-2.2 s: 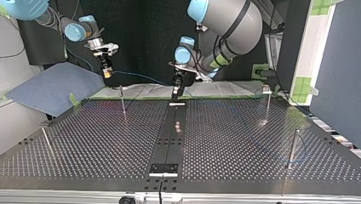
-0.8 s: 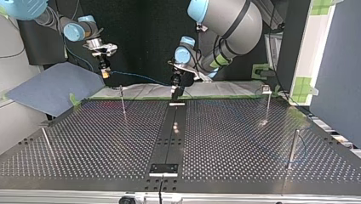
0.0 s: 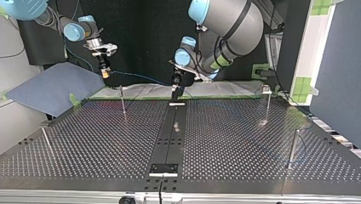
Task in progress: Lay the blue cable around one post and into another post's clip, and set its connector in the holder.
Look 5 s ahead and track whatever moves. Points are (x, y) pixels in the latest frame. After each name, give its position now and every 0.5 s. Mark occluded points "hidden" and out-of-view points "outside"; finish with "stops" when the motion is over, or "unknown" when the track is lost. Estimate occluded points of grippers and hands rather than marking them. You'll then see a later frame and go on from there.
blue cable: (226, 105) (226, 105) (225, 106) (224, 107) (223, 106) (221, 106) (217, 105) (215, 104) (212, 103) stops
robot's left gripper: (174, 88) (174, 89) (173, 88) (172, 88) (167, 86) (161, 87) (158, 86) (154, 85) (151, 88) (149, 87) (147, 88)
robot's right gripper: (107, 74) (107, 74) (107, 74) (107, 74) (104, 74) (97, 76) (91, 79) (87, 81) (83, 83) (81, 85) (80, 87)

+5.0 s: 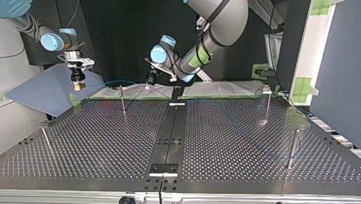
robot's left gripper: (147, 88) (147, 87) (147, 89) (148, 90) (148, 88) (148, 91) (148, 92) (147, 91) (140, 87) (136, 83) (135, 82)

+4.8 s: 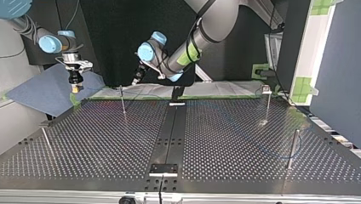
robot's left gripper: (135, 82) (135, 82) (135, 82) (137, 82) (138, 84) (139, 78) (147, 78) (154, 75) (162, 75) (179, 79) (190, 73)

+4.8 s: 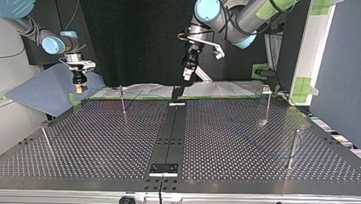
blue cable: (208, 105) (208, 105) (208, 105) (208, 105) (205, 107) (202, 109) (200, 109) (198, 110) (197, 110) stops
robot's left gripper: (187, 77) (194, 65) (201, 55) (200, 58) stops
robot's right gripper: (82, 89) (82, 89) (82, 89) (82, 89) (75, 91) (68, 97) (62, 106) (69, 104) (67, 107) (60, 108) (52, 111)

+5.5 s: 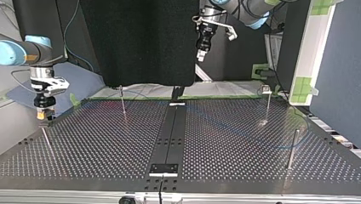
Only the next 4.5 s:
robot's right gripper: (45, 114) (38, 113) (40, 114) (43, 116) (46, 118) stops

